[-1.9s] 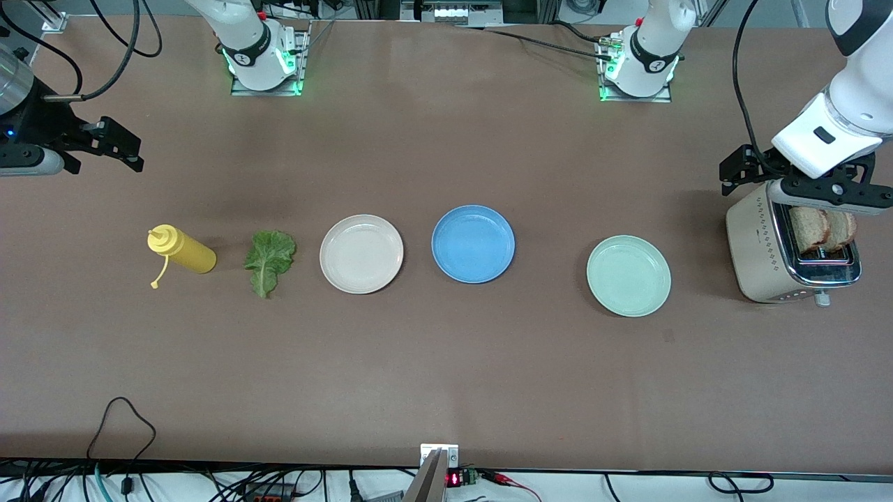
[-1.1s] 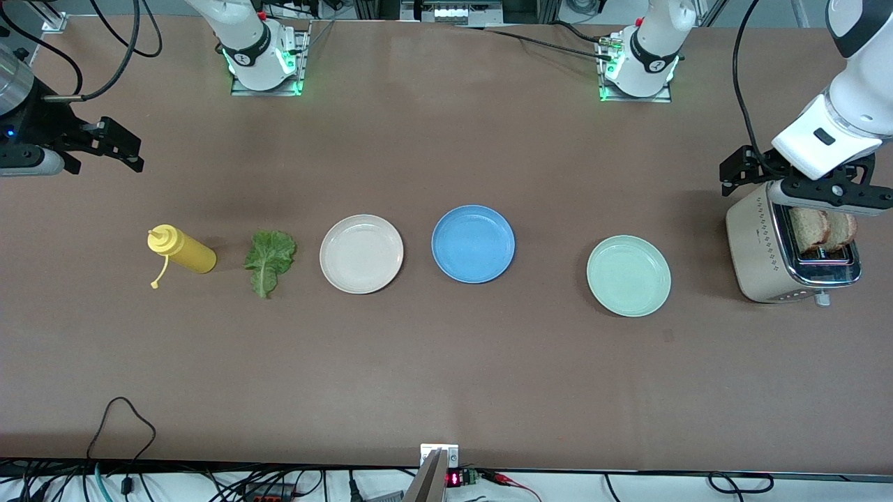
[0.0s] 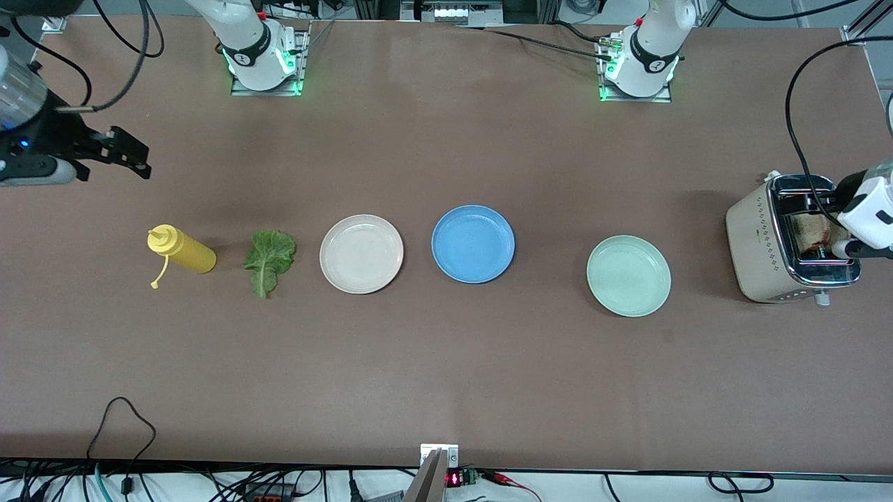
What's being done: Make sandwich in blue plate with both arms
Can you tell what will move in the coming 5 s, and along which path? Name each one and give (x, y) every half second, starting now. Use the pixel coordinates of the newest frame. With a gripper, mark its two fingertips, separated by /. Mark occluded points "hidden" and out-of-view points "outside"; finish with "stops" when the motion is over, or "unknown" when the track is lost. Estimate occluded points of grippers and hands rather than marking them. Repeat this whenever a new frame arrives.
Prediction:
bread slice: (806, 230) (806, 230) (810, 227) (814, 225) (830, 213) (734, 219) (616, 209) (520, 219) (473, 226) (468, 232) (467, 234)
green lettuce leaf: (269, 261) (269, 261) (269, 261) (269, 261) (269, 261) (267, 261) (257, 260) (251, 253) hidden hidden hidden
robot's left gripper: (781, 211)/(833, 208) (797, 222)/(844, 223) (796, 222)/(829, 225) (814, 223)/(818, 224) (847, 200)/(853, 201) (756, 207)/(760, 209) (621, 193)/(625, 195) (533, 215)/(535, 216) (485, 217)/(487, 219) (481, 226)/(482, 227) (479, 226)/(482, 229)
robot's right gripper: (89, 176)/(146, 175) (163, 231)/(210, 226) (218, 269)/(258, 263) (238, 282)/(274, 277) (248, 284)/(265, 281) (256, 283)/(257, 282) (243, 285)/(245, 285) (246, 269)/(247, 269) (287, 254)/(288, 253) (334, 235)/(334, 234) (377, 232)/(378, 231)

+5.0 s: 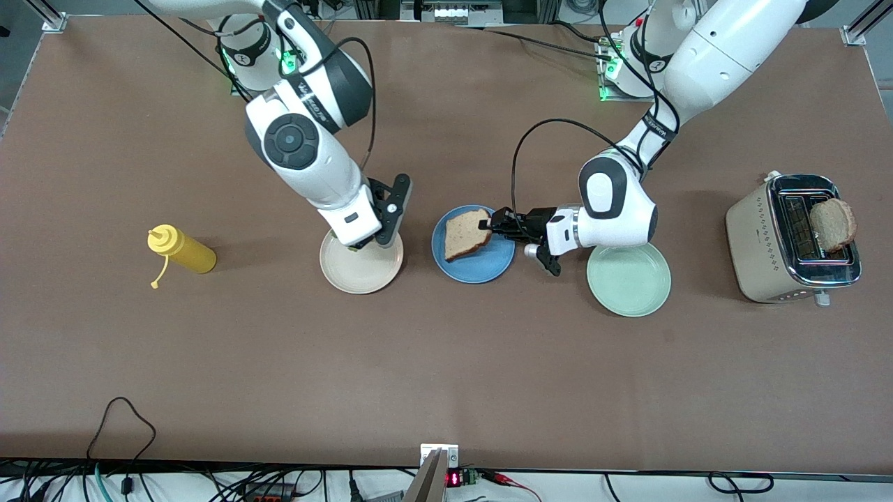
green lettuce leaf: hidden (431, 244) (448, 243) (476, 250) stops
robot's left gripper: (479, 226)/(482, 229) (495, 222)/(510, 240) (566, 206)/(586, 234) (649, 218)/(682, 249) (735, 204)/(787, 234) (751, 222)/(808, 233) (741, 219)/(798, 224) (740, 216)/(795, 220) stops
robot's right gripper: (377, 232)/(378, 231) (416, 240)/(417, 239) (465, 243)/(465, 242) (477, 244)/(479, 239) (452, 270)/(469, 241) (336, 295)/(369, 261) (227, 275)/(265, 236) (133, 253)/(156, 206) (117, 251)/(129, 206) (139, 252)/(150, 212) (168, 261)/(178, 224)

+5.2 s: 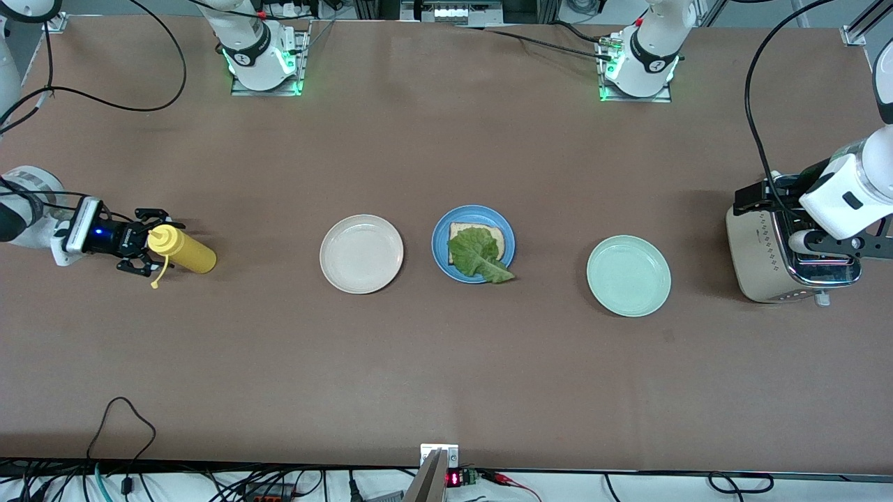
yellow squeeze bottle: (183, 250) (187, 250) (191, 259) (219, 286) (281, 302) (326, 296) (361, 277) (390, 259) (398, 253) (384, 259) (319, 262)
robot's right gripper: (173, 264)/(183, 227) (193, 270)/(202, 235) (205, 271)/(210, 248) (240, 302)/(243, 277) (291, 318)/(295, 297) (331, 313)/(336, 295) (366, 298)/(370, 282) (390, 280)/(392, 266) (398, 271)/(398, 258) (383, 283)/(384, 270) (325, 282)/(330, 265)

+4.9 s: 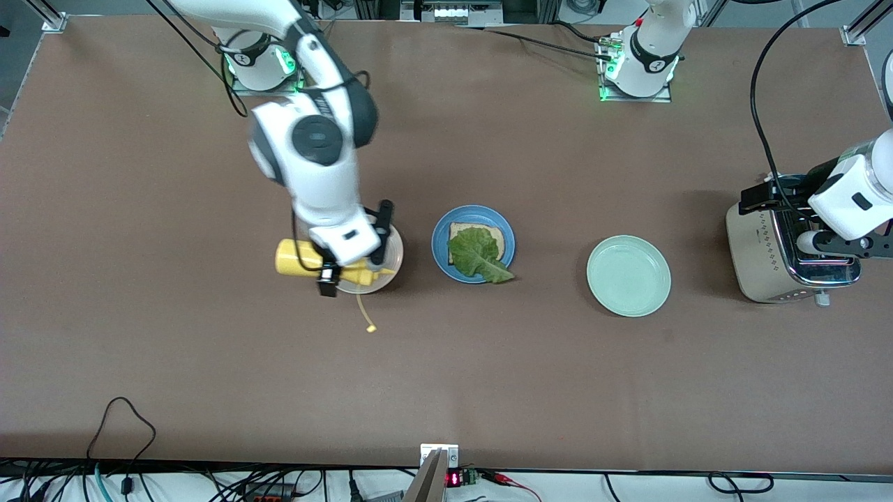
bread slice: hidden hidden (829, 224) (829, 224) (828, 224) (826, 222) (828, 222) (832, 225) (753, 233) (652, 238) (572, 240)
yellow squeeze bottle: (328, 262) (268, 259) (230, 256) (226, 257) (234, 259) stops
robot's left gripper: (741, 209)/(795, 213) (734, 207)/(787, 212) (782, 214)/(836, 213) (841, 220)/(890, 224) (826, 218)/(856, 221) (828, 218)/(855, 221) (835, 221)/(841, 222) (857, 213)/(864, 215) (784, 223)/(791, 226) (629, 206)/(633, 210) (533, 221)/(535, 223)
robot's right gripper: (334, 284)/(338, 267) (275, 278)/(279, 259) (242, 268)/(244, 249) (246, 269)/(248, 252) (252, 267)/(254, 251) (252, 268)/(255, 248) (227, 277)/(234, 241) (179, 279)/(185, 241) (137, 278)/(152, 238) (105, 251)/(142, 220) (91, 214)/(139, 198)

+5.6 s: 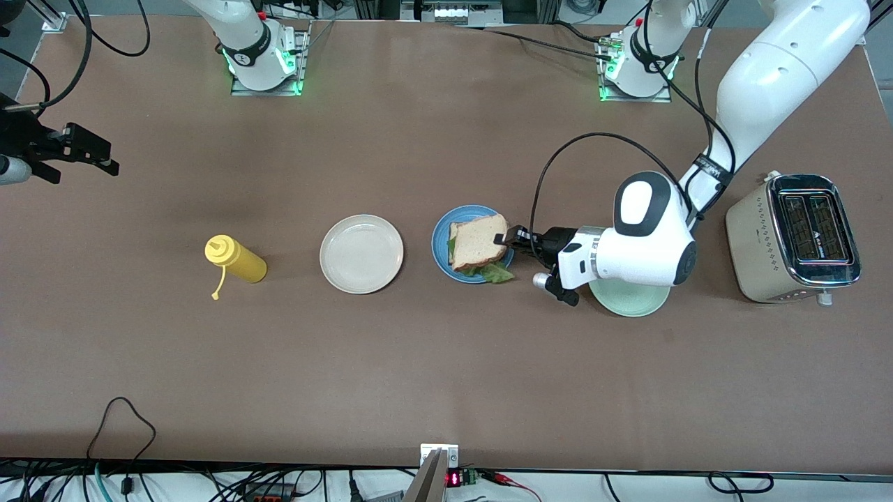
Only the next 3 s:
robot's left gripper: (495, 239)/(497, 240) (488, 241)/(490, 243) (497, 246)/(501, 250) (525, 238)/(540, 259) (579, 215)/(607, 242) (671, 195)/(712, 224) (724, 193)/(780, 209)
robot's right gripper: (59, 178)/(114, 171) (43, 173)/(98, 174) (42, 170)/(97, 171) (38, 167)/(93, 169) (49, 168)/(105, 168) stops

